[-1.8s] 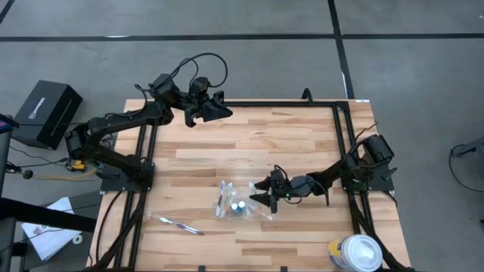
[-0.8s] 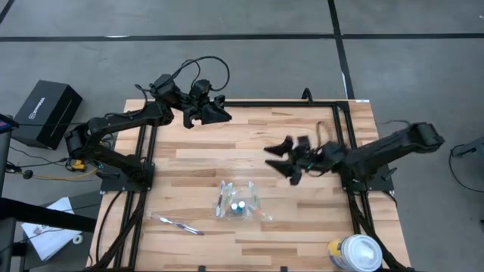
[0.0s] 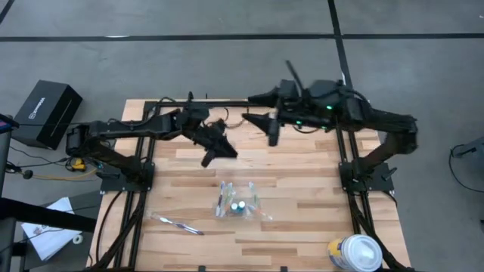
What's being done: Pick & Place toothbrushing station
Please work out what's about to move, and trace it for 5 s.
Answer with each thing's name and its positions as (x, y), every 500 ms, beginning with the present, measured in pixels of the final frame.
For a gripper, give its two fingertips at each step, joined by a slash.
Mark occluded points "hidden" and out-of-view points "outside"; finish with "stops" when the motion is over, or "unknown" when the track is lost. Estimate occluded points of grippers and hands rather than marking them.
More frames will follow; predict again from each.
purple toothbrush in clear wrapper: (177, 224) (177, 224) (177, 224) (177, 224) (177, 224) (177, 224) (177, 224) (173, 221) (172, 215) (172, 208) (174, 199)
robot's left gripper: (237, 156)/(236, 159) (193, 99)/(194, 102) (156, 160)/(157, 162) (157, 190)/(156, 193) (168, 208)/(167, 211) (167, 210)/(167, 220) (162, 215)/(160, 225) (161, 215)/(160, 220) (166, 216)/(166, 216) (172, 206)/(172, 206) (176, 196)/(176, 196)
robot's right gripper: (243, 114)/(249, 100) (229, 138)/(230, 122) (238, 141)/(235, 124) (238, 145)/(234, 128) (242, 143)/(238, 126) (242, 143)/(238, 127) (240, 141)/(237, 125) (240, 139)/(237, 123) (239, 131)/(236, 115) (240, 133)/(236, 116) (244, 128)/(240, 112)

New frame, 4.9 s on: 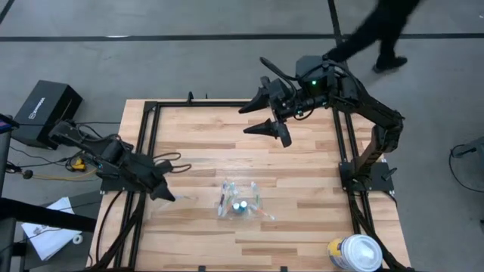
purple toothbrush in clear wrapper: (172, 202) (181, 186) (191, 173) (209, 170) (226, 166) (234, 168) (240, 173) (245, 185) (249, 194) (252, 196) (252, 201)
robot's left gripper: (174, 201)/(174, 201) (182, 178)/(182, 178) (191, 165)/(191, 165) (202, 150)/(202, 150) (226, 155)/(226, 155) (239, 157)/(239, 157) (239, 166)/(239, 166) (244, 181)/(244, 181) (253, 189)/(253, 189) (260, 192)/(260, 192) (266, 198)/(266, 198)
robot's right gripper: (244, 130)/(239, 113) (244, 126)/(240, 109) (243, 125)/(240, 108) (245, 125)/(241, 107) (255, 116)/(252, 98) (267, 105)/(265, 87) (270, 99)/(268, 81) (270, 99)/(269, 81) (270, 100)/(269, 82) stops

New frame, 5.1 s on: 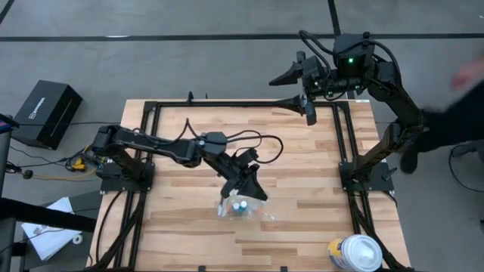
robot's left gripper: (266, 200)/(266, 200) (264, 202)/(264, 202) (260, 199)/(260, 199) (254, 206)/(254, 206) (250, 208)/(250, 208) (252, 203)/(251, 207) (253, 199)/(252, 206) (248, 190)/(248, 197) (224, 174)/(224, 180) (210, 108)/(209, 121) (146, 91)/(146, 95)
robot's right gripper: (271, 103)/(269, 85) (272, 106)/(270, 89) (272, 106)/(270, 88) (272, 106)/(270, 88) (272, 104)/(271, 87) (273, 101)/(272, 84) (273, 101)/(272, 84) (274, 100)/(273, 83) (278, 93)/(277, 76) (277, 69)/(279, 52) (317, 66)/(317, 57)

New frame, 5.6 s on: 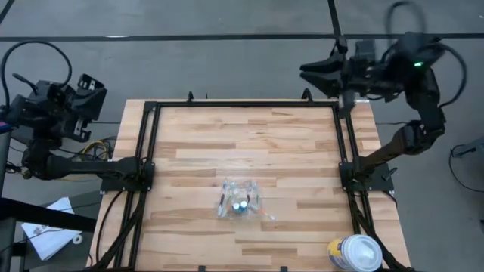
robot's left gripper: (111, 90)/(111, 90) (66, 110)/(65, 111) (91, 122)/(91, 122) (98, 119)/(98, 119) (137, 120)/(137, 120) (166, 122)/(166, 122) (184, 133)/(184, 133) (187, 137)/(187, 137) (189, 143)/(189, 143) (185, 162)/(185, 162) (184, 166)/(184, 166)
robot's right gripper: (300, 72)/(300, 68) (335, 97)/(335, 92) (370, 111)/(369, 107) (356, 131)/(356, 128) (331, 135)/(331, 132) (318, 140)/(319, 137) (306, 150)/(307, 148) (303, 156)/(304, 153) (300, 163)/(300, 161) (298, 170)/(298, 167) (298, 172)/(298, 170)

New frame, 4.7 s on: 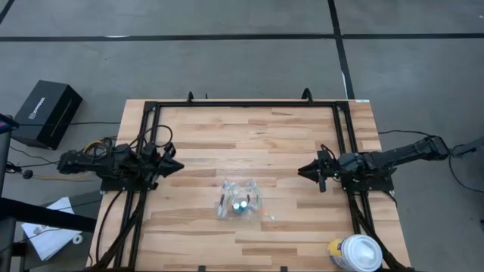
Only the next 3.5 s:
robot's left gripper: (184, 166)/(184, 166) (184, 166)/(184, 166) (184, 166)/(184, 166) (183, 170)/(183, 170) (187, 172)/(187, 172) (190, 174)/(190, 174) stops
robot's right gripper: (298, 172)/(298, 170) (303, 169)/(302, 167) (307, 163)/(306, 161) (303, 167)/(302, 165) stops

